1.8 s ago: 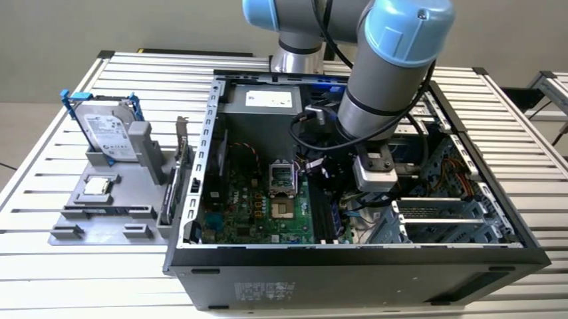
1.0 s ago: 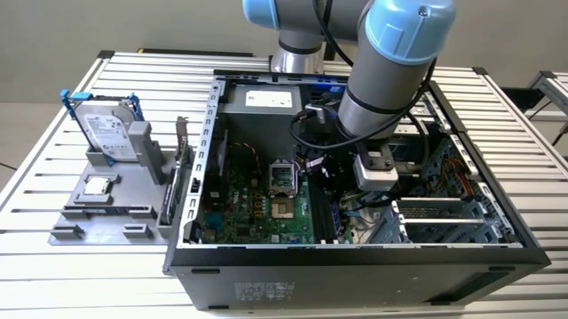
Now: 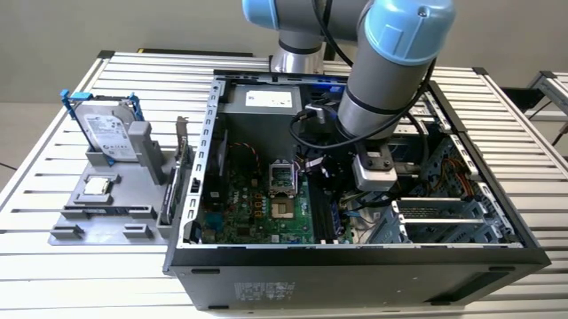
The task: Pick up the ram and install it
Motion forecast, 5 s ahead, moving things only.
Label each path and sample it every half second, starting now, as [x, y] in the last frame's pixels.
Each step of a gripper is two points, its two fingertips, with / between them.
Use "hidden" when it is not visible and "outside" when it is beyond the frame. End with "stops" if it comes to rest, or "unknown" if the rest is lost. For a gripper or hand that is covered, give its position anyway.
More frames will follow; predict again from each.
gripper: [333, 200]/[333, 200] [332, 200]/[332, 200] [331, 201]/[331, 201] [331, 201]/[331, 201] [331, 201]/[331, 201] [331, 201]/[331, 201] [331, 201]/[331, 201] [309, 196]/[356, 198] [309, 196]/[356, 198] [309, 194]/[358, 196] [310, 190]/[360, 192]

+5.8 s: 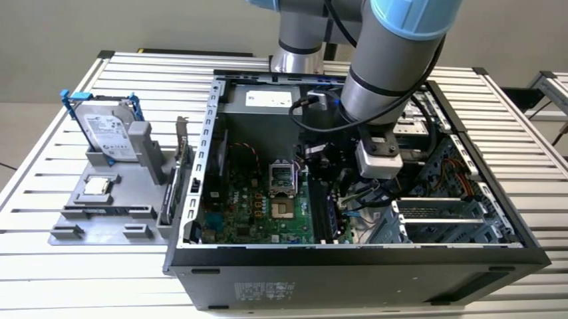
gripper: [311, 186]/[361, 188] [335, 192]/[335, 192] stops

